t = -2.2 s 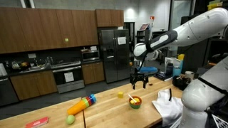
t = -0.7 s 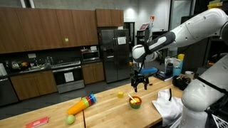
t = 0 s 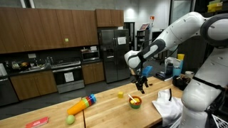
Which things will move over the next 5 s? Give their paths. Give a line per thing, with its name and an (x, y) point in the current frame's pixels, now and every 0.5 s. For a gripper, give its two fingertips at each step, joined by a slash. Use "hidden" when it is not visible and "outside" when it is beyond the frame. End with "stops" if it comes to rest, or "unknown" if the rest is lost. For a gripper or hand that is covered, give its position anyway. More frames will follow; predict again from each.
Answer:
gripper: (147, 88)/(144, 94) (136, 84)/(132, 89) (132, 83)/(127, 87) (129, 82)/(124, 86) (127, 84)/(122, 88) (126, 85)/(123, 89) (125, 87)/(124, 92) (125, 88)/(124, 93) (124, 90)/(124, 95) (124, 88)/(124, 94) (122, 89)/(121, 95)

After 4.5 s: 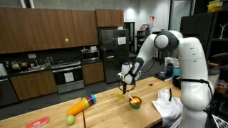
yellow block: (120, 95) (120, 95) (120, 95) (120, 95) (121, 95) (120, 96) (124, 92) (132, 88) (142, 85) (149, 83) (153, 81)
gripper: (124, 88)/(124, 94) (121, 89)/(121, 95) (120, 91)/(120, 97) (121, 91)/(121, 97) (121, 93)/(121, 98) (120, 95)/(120, 99) (123, 92)/(121, 95) (132, 87)/(130, 89) (144, 85)/(141, 87) (150, 83)/(146, 84) (155, 83)/(151, 83)

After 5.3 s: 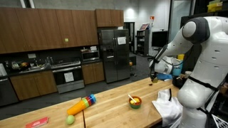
yellow block: (155, 80) (157, 81) (161, 85) (160, 85) (159, 85) (160, 85) (160, 84) (160, 83) (156, 82) (155, 85) (154, 89)
gripper: (156, 81)/(152, 81) (158, 82)/(154, 81) (162, 87)/(157, 86) (161, 87)/(157, 86) (160, 87)/(156, 86) (161, 86)/(157, 86) (161, 85)/(157, 85) (161, 84)/(157, 84) (157, 83)/(153, 84) (155, 86)/(152, 87) (155, 89)/(152, 90)

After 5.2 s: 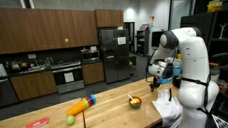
gripper: (155, 91)/(152, 92) (155, 93)/(152, 94) (156, 93)/(152, 94) (156, 93)/(152, 94) (155, 91)/(150, 94) (152, 88)/(148, 92) (148, 82)/(145, 87) stops

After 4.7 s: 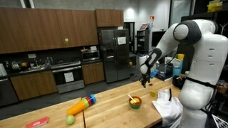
stack of colourful cups: (82, 105) (82, 105) (82, 105) (82, 105) (82, 105) (82, 105) (82, 105) (82, 105) (82, 105) (85, 106) (95, 109)
green ball: (70, 119) (70, 119) (70, 119) (70, 119) (70, 119) (70, 119) (70, 119) hidden hidden hidden (117, 102)

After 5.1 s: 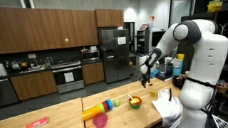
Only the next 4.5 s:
gripper: (149, 83)/(145, 88) (149, 83)/(145, 88) (149, 83)/(145, 88) (149, 83)/(145, 88) (149, 83)/(145, 88) (149, 83)/(145, 88) (149, 83)/(145, 88) (141, 82)/(139, 88) (135, 81)/(136, 87) (130, 84)/(132, 88)

